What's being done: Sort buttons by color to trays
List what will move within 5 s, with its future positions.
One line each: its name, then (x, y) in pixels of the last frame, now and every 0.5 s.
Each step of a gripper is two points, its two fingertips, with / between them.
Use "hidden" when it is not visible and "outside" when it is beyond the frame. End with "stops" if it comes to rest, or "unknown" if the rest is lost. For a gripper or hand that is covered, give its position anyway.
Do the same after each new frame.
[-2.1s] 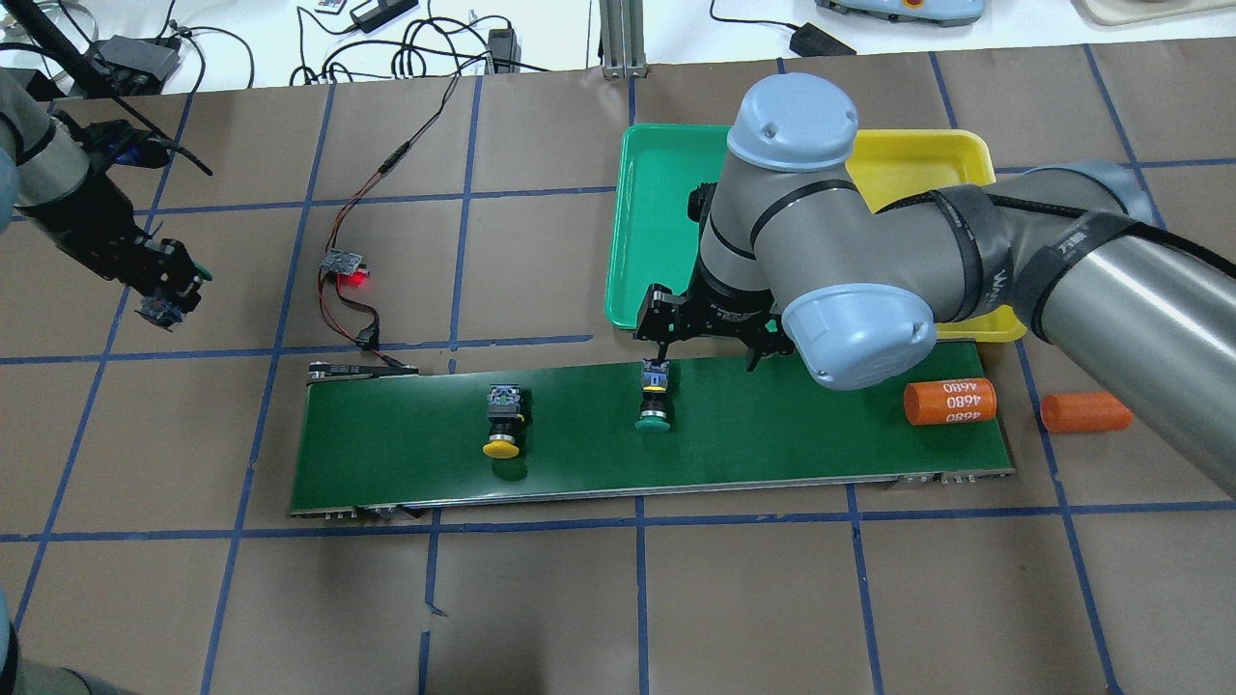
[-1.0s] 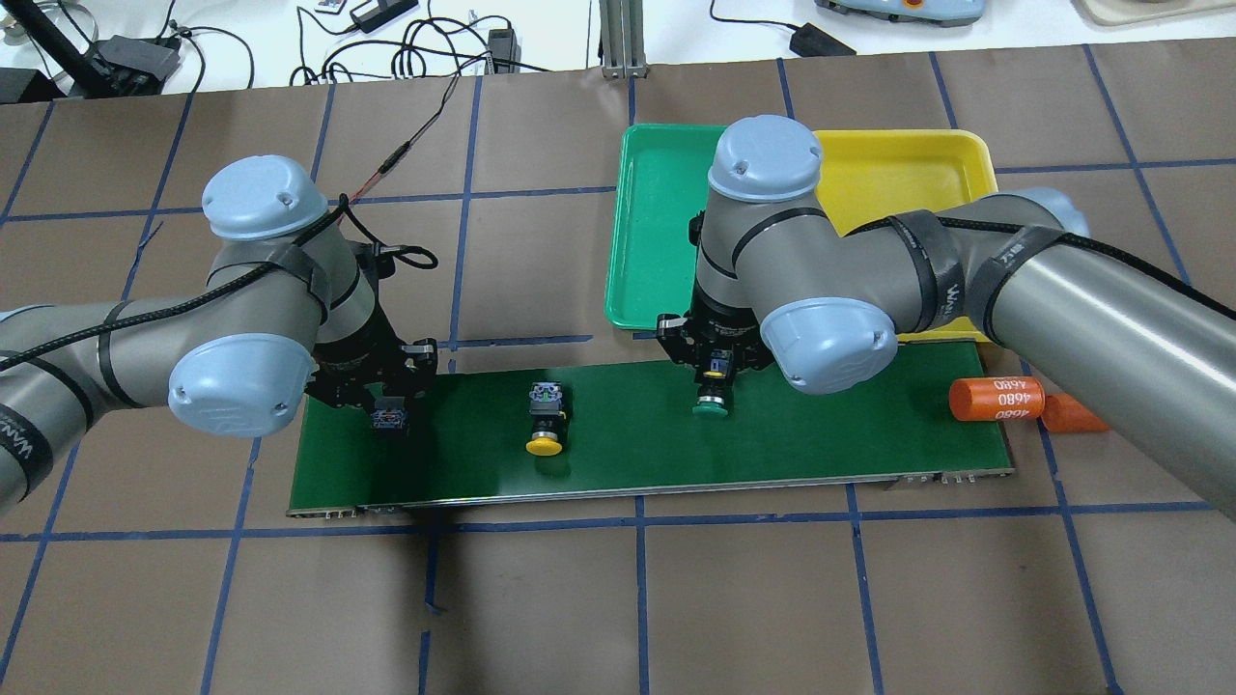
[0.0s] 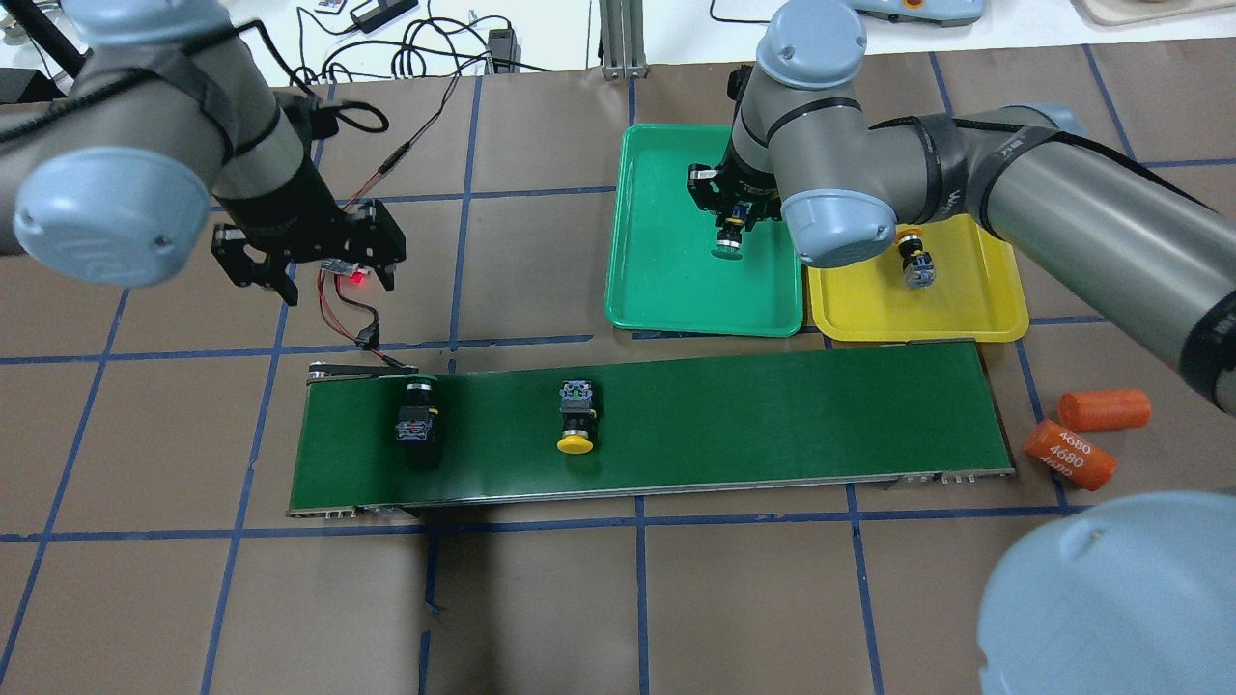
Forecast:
yellow push button: (575, 415) (591, 414) (607, 413) (625, 413) (640, 413) (656, 412) (673, 411) (693, 392) (781, 318) (866, 246) (861, 252)
green push button: (419, 421) (435, 419) (451, 417) (467, 414) (481, 411) (496, 407) (512, 404) (528, 404) (544, 403) (560, 401) (574, 400)
robot's left gripper: (301, 299)/(388, 284) (272, 208)/(369, 189) (266, 223)/(364, 206) (252, 230)/(352, 219) (249, 234)/(348, 225) (247, 234)/(347, 225) (247, 233)/(346, 224) (247, 227)/(346, 218) stops
robot's right gripper: (722, 218)/(747, 222) (711, 204)/(779, 216) (730, 245)/(810, 263) (691, 306)/(771, 325) (629, 360)/(706, 372) (628, 377)/(703, 388) (646, 381)/(701, 389) (678, 365)/(710, 368) (763, 254)/(796, 259) (855, 216)/(885, 218) (846, 208)/(914, 213)

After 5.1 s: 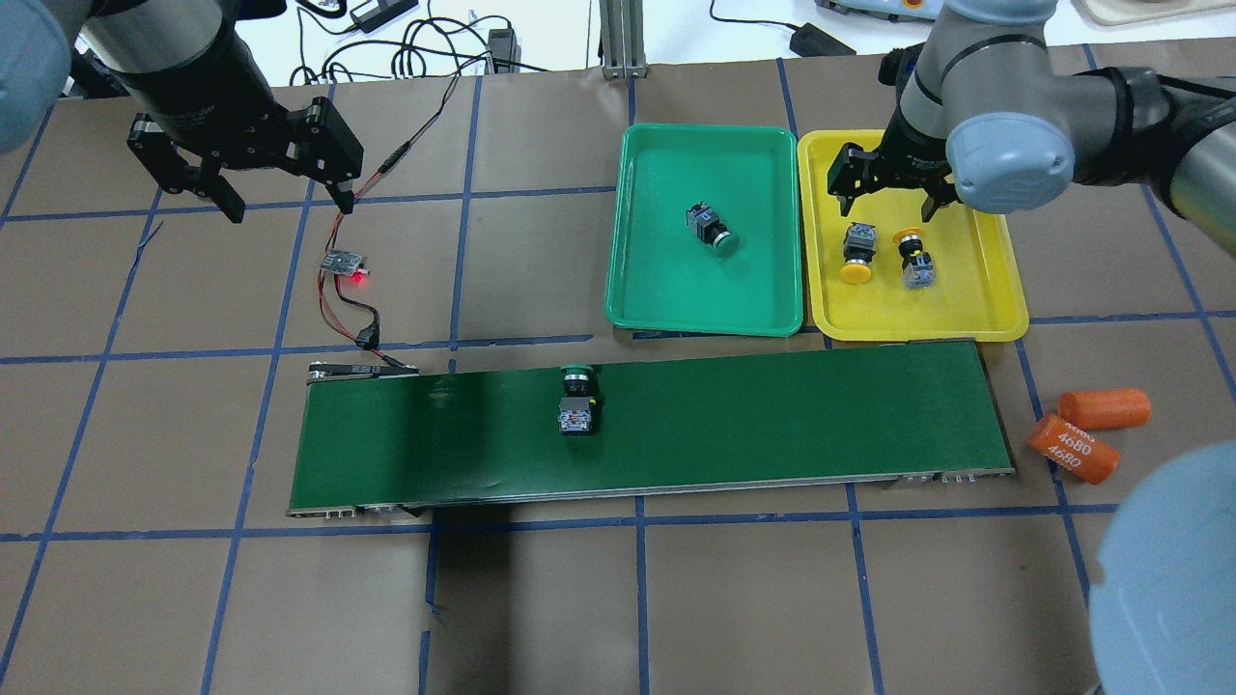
green push button: (577, 400) (591, 399) (606, 398) (621, 398) (636, 397) (650, 396) (660, 396) (673, 368) (697, 294) (730, 212) (742, 215)
robot's right gripper: (848, 209)/(922, 214) (830, 250)/(917, 257) (773, 299)/(859, 311) (734, 309)/(818, 316) (672, 350)/(752, 356) (630, 391)/(707, 398) (623, 405)/(696, 411) (647, 405)/(681, 409) (679, 311)/(713, 317) (716, 210)/(746, 217) (720, 192)/(777, 204)

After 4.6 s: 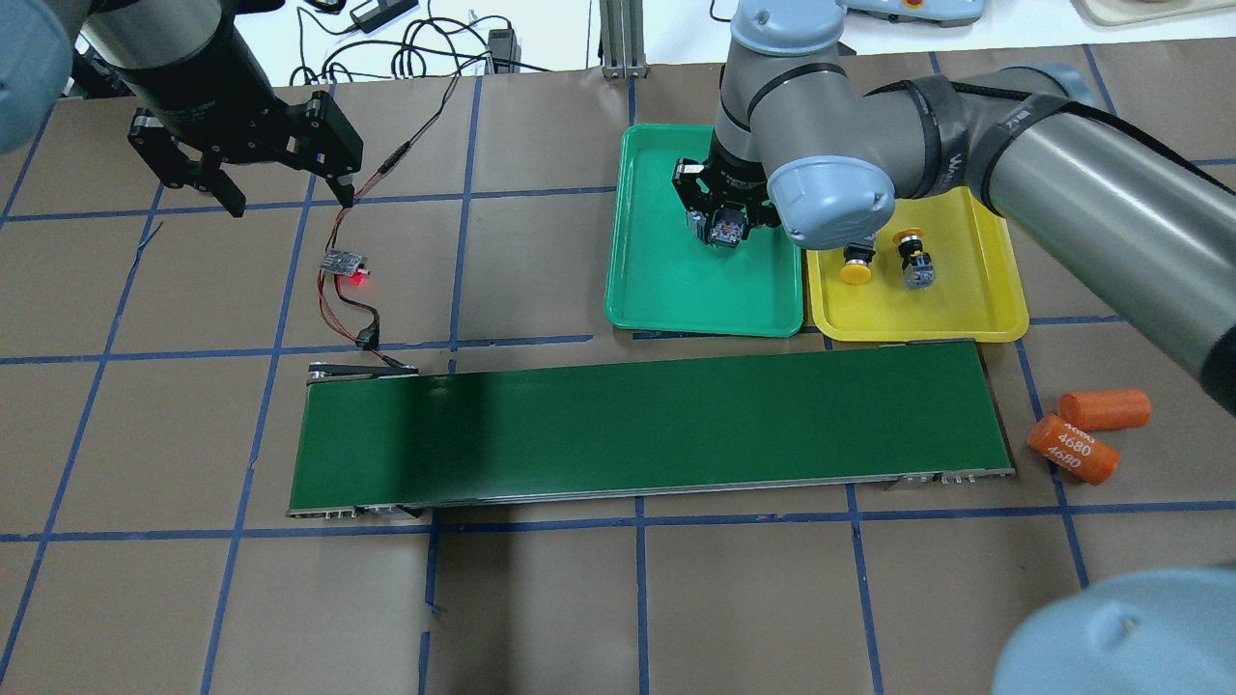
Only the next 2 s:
green push button: (730, 212) (744, 215) (758, 219) stops
robot's right gripper: (718, 207)/(747, 214) (718, 189)/(783, 202) (722, 211)/(806, 224) (768, 243)/(862, 253) (850, 259)/(949, 267)

